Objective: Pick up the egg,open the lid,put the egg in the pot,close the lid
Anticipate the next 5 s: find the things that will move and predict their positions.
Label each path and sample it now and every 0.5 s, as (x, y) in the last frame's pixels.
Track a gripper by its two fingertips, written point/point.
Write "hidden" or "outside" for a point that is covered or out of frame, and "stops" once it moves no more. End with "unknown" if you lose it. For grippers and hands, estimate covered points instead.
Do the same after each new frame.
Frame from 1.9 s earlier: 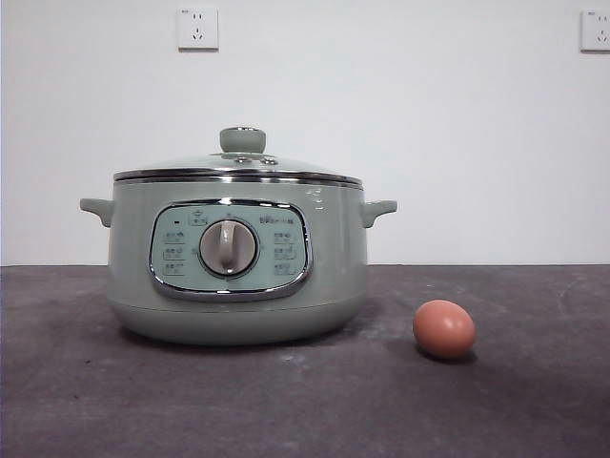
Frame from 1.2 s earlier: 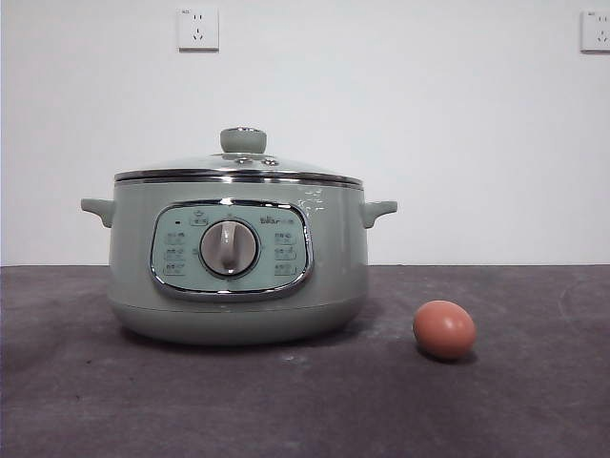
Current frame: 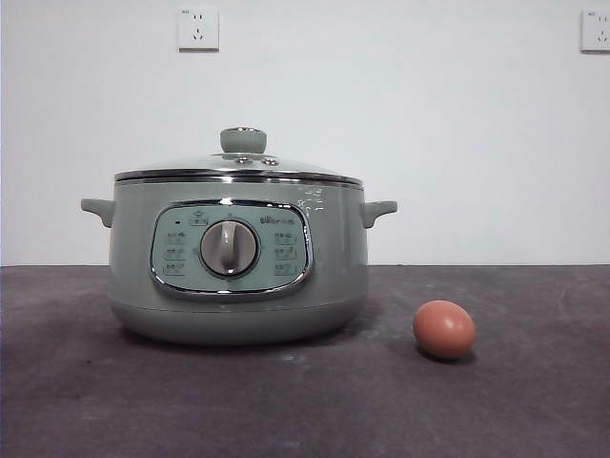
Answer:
brown egg: (444, 329) (444, 329) (444, 329) (443, 329) (454, 230) (511, 68) (536, 3) (533, 2) (531, 1) (485, 17) (390, 61)
glass pot lid with knob: (238, 162) (238, 162) (238, 162) (238, 162) (238, 162) (238, 162) (238, 162) (238, 162) (238, 161) (192, 85) (124, 0)
left gripper: outside outside outside outside outside (142, 79)/(207, 42) (187, 126)/(250, 105) (219, 153)/(268, 145) (222, 151)/(263, 146) outside outside
right gripper: outside (447, 172)/(539, 211) (405, 293)/(503, 305) (413, 335)/(475, 331) (428, 236)/(483, 232) (481, 68)/(544, 75) (506, 0)/(572, 13) (502, 0)/(568, 11) (500, 0)/(566, 10) (456, 14)/(516, 29) (362, 61)/(408, 78)

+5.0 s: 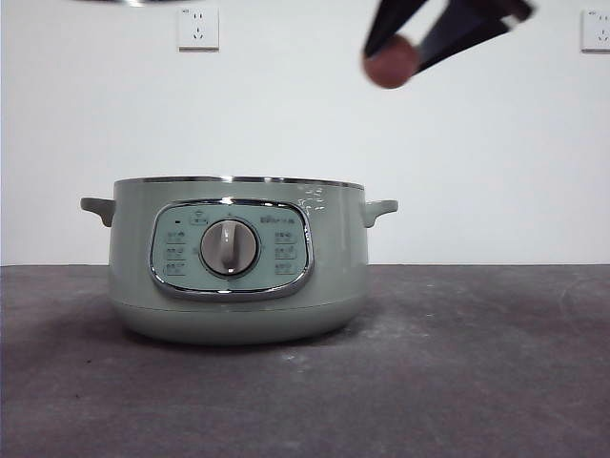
glass pot lid with knob: (124, 0) hidden hidden (114, 2) (170, 57) (220, 131) (238, 157) (244, 161) stops
left gripper: outside outside outside outside (183, 52)/(231, 52) (205, 108)/(250, 107) (224, 142)/(266, 140) (229, 150)/(270, 147) (225, 153)/(279, 145) (220, 155)/(286, 142) outside
right gripper: (368, 55)/(414, 73) (237, 194)/(271, 197) (234, 255)/(291, 262) outside outside outside outside outside outside outside outside

